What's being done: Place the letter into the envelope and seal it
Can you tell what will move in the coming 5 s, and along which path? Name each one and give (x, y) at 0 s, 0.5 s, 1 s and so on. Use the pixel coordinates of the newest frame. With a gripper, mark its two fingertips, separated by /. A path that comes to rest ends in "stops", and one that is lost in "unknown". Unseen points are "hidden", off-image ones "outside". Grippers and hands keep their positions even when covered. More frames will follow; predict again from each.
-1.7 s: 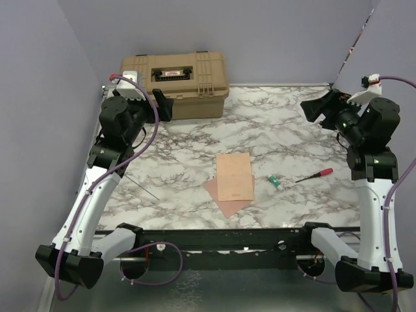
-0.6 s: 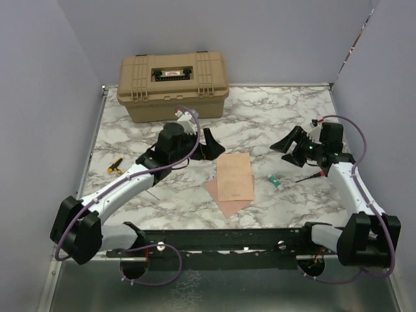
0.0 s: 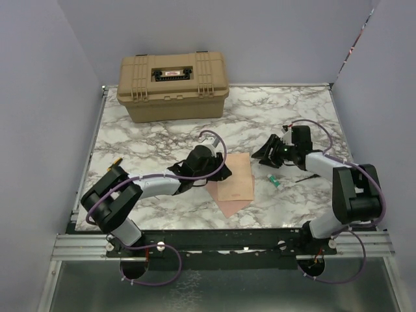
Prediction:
tan paper letter: (235, 177) (235, 177) (235, 172) (242, 149) (250, 122) (250, 114) (251, 107) (248, 106) (244, 120) (243, 130) (238, 144)
robot's left gripper: (227, 172)/(231, 172) (226, 181)/(228, 181) (225, 180)/(228, 181) (215, 139)/(235, 142) (216, 118)/(236, 124) (214, 115)/(229, 118) (221, 107)/(228, 109) (224, 112)/(227, 114) (228, 115)/(228, 115) (228, 114)/(228, 114) (227, 127)/(227, 127)
robot's right gripper: (252, 156)/(259, 161) (245, 159)/(251, 163) (244, 160)/(244, 160) (252, 132)/(252, 132) (268, 109)/(268, 109) (268, 102)/(268, 102) (271, 96)/(271, 96) (270, 92)/(270, 92) (265, 103)/(265, 102) (264, 142)/(267, 123) (259, 137)/(266, 121)

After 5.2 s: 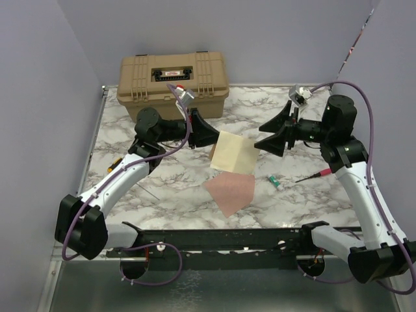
tan paper letter: (235, 153) (233, 165) (235, 160) (239, 150) (234, 146) (237, 156) (240, 153) (241, 151) (243, 150) stops
robot's left gripper: (226, 137)/(226, 137) (225, 149)/(225, 149) (225, 150)/(225, 150) (206, 122)/(218, 131) (212, 124)/(222, 136) (234, 147)/(236, 165) (230, 144)/(237, 158) (222, 149)/(230, 165) (221, 134)/(229, 150) (229, 140)/(234, 153) (233, 150)/(233, 151)
robot's right gripper: (255, 144)/(259, 129) (248, 158)/(247, 146) (244, 159)/(244, 159) (249, 148)/(249, 148) (241, 143)/(241, 143) (241, 147)/(241, 147) (241, 142)/(241, 142) (244, 139)/(244, 139) (243, 140)/(243, 140) stops

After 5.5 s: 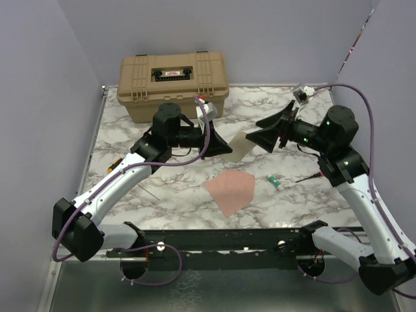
tan paper letter: (239, 147) (242, 132) (244, 128) (248, 132) (258, 151) (262, 162) (263, 166) (262, 168) (255, 167) (247, 175) (244, 183)
pink envelope: (231, 191) (231, 191) (231, 191) (231, 191) (231, 191) (235, 190) (237, 186) (237, 184) (238, 184) (239, 184) (239, 188)
robot's left gripper: (233, 150)/(233, 150) (238, 133)/(238, 133) (238, 130)/(238, 130) (232, 134)/(238, 142) (211, 180)/(227, 185) (222, 202)/(232, 207) (220, 191)/(230, 196) (213, 172)/(223, 176) (213, 178)/(222, 181) (213, 184)/(222, 186) (216, 184)/(223, 184)
robot's right gripper: (247, 134)/(255, 123) (245, 134)/(249, 132) (249, 130)/(248, 126) (248, 126)/(248, 126) (260, 149)/(260, 149) (265, 161)/(265, 161) (266, 162)/(266, 162) (264, 165)/(264, 165) (257, 163)/(257, 163) (247, 171)/(247, 171) (245, 180)/(245, 180)

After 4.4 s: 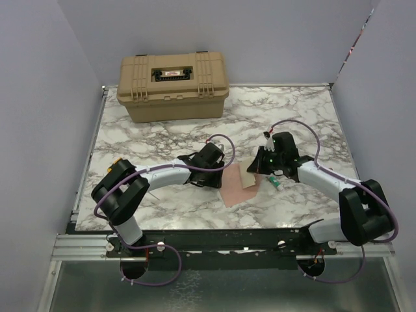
tan paper letter: (248, 174) (244, 182) (246, 181) (247, 185) (246, 187) (244, 183) (246, 184) (243, 184) stops
robot's right gripper: (248, 170)/(248, 170) (245, 179)/(245, 179) (250, 175)/(250, 175) (250, 183)/(250, 183) (252, 186)/(252, 186) (246, 182)/(246, 182) (249, 182)/(249, 182) (246, 182)/(246, 182) (237, 181)/(237, 181) (236, 180)/(240, 181) (238, 180)/(247, 183)

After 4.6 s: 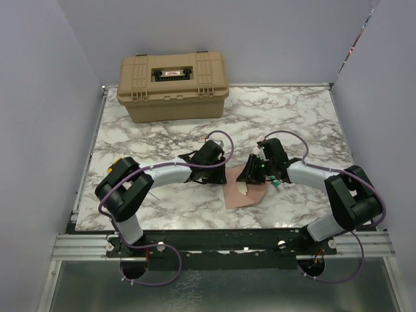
robot's left gripper: (218, 182)/(226, 182) (218, 182)/(226, 182) (218, 182)/(226, 182) (221, 181)/(228, 181) (221, 181)/(228, 181) (221, 181)/(228, 181) (209, 175)/(219, 174) (192, 164)/(213, 164) (191, 172)/(211, 172) (194, 172)/(214, 173) (197, 173)/(216, 174)
robot's right gripper: (237, 180)/(241, 181) (238, 180)/(248, 183) (242, 177)/(249, 179) (240, 181)/(246, 183) (234, 180)/(239, 182) (233, 180)/(238, 182) (246, 170)/(259, 173) (265, 180)/(282, 184) (267, 177)/(283, 181) (268, 180)/(280, 183) (272, 186)/(280, 188)

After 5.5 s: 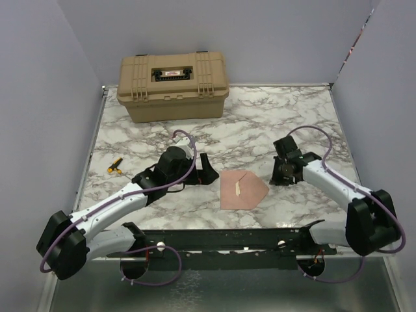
green glue stick: hidden (244, 167) (239, 176) (239, 177) (238, 171) (237, 158) (232, 151) (222, 151) (214, 154) (206, 157) (204, 162)
robot's left gripper: (201, 174)/(219, 176) (226, 164)/(240, 165) (232, 171)/(240, 171) (242, 175)/(244, 175) (239, 165)/(241, 164) (241, 153)/(242, 152) (237, 145)/(237, 143) (226, 144)/(226, 142) (208, 131)/(208, 130) (201, 148)/(203, 147) (205, 157)/(206, 156)
robot's right gripper: (273, 183)/(276, 183) (247, 170)/(249, 170) (238, 180)/(240, 179) (238, 184)/(240, 182) (235, 174)/(244, 169) (236, 161)/(239, 162) (233, 154)/(234, 154) (225, 154)/(226, 153) (228, 159)/(230, 158) (248, 157)/(251, 157) (267, 164)/(270, 164)

